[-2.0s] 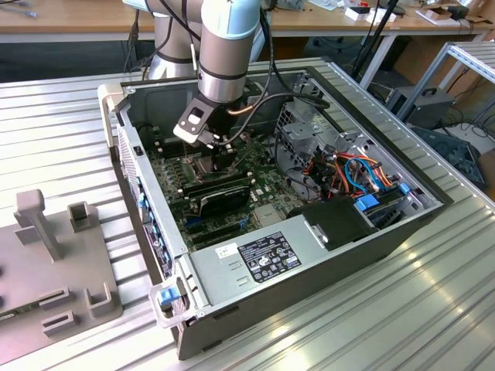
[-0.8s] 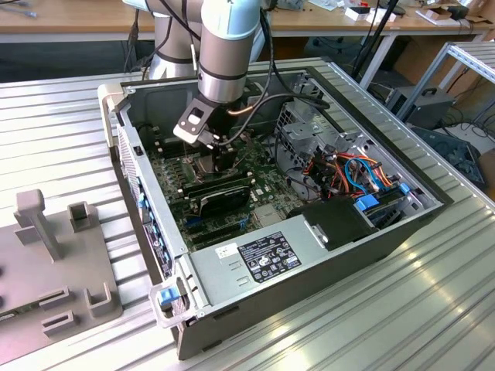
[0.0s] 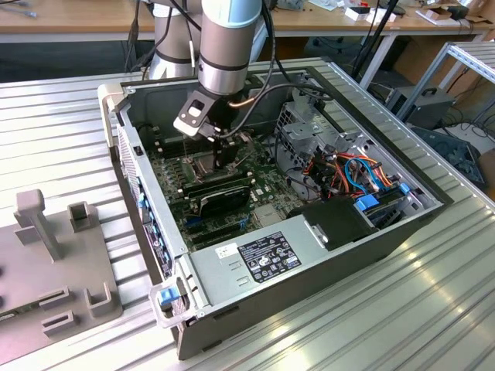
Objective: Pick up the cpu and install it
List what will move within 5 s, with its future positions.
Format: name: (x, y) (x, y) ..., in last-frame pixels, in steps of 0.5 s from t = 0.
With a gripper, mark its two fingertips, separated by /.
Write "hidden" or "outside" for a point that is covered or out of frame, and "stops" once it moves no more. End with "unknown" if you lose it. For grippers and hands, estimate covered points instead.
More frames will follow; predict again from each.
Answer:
gripper: (218, 168)/(207, 149) (219, 166)/(208, 147) (220, 163)/(208, 144) (220, 161)/(209, 142) (220, 161)/(209, 142) (221, 161)/(209, 142) (219, 159)/(210, 145) (216, 155)/(213, 151) (214, 153)/(214, 153) (214, 155)/(214, 155) (213, 159)/(213, 159)

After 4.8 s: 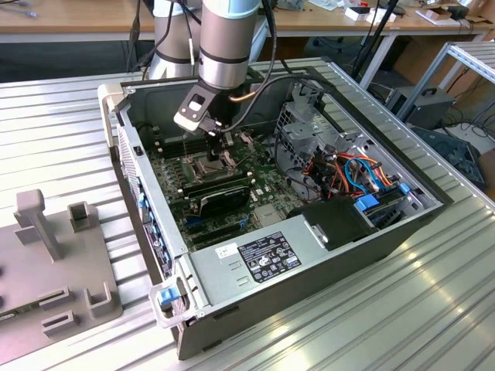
gripper: (214, 158)/(213, 158) (213, 160)/(213, 160) (213, 160)/(213, 160) (212, 162)/(212, 162) (212, 163)/(212, 163) (212, 163)/(212, 163) (212, 163)/(212, 162) (213, 156)/(213, 156) (214, 150)/(214, 149) (215, 148)/(214, 148) (215, 146)/(215, 145)

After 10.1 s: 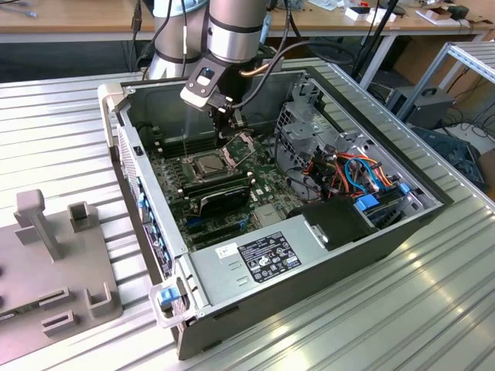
gripper: (221, 143)/(221, 143) (221, 143)/(221, 143) (221, 143)/(221, 142) (222, 142)/(222, 142) (224, 142)/(224, 142) (226, 142)/(226, 141) (228, 141)/(228, 141) stops

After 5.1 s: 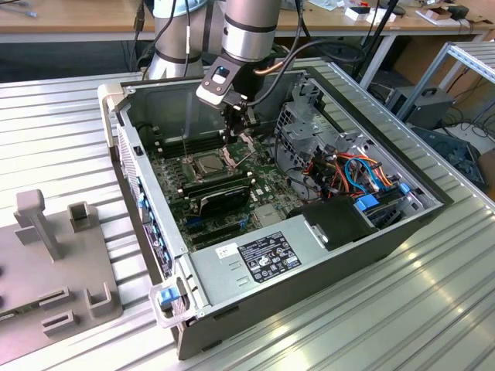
gripper: (232, 140)/(231, 140) (232, 140)/(232, 140) (233, 140)/(232, 140) (241, 138)/(241, 138) (245, 138)/(245, 137) (249, 137)/(249, 136) (249, 137)/(249, 136) (249, 137)/(249, 136) (251, 136)/(250, 136) (256, 135)/(256, 135) (260, 134)/(260, 134)

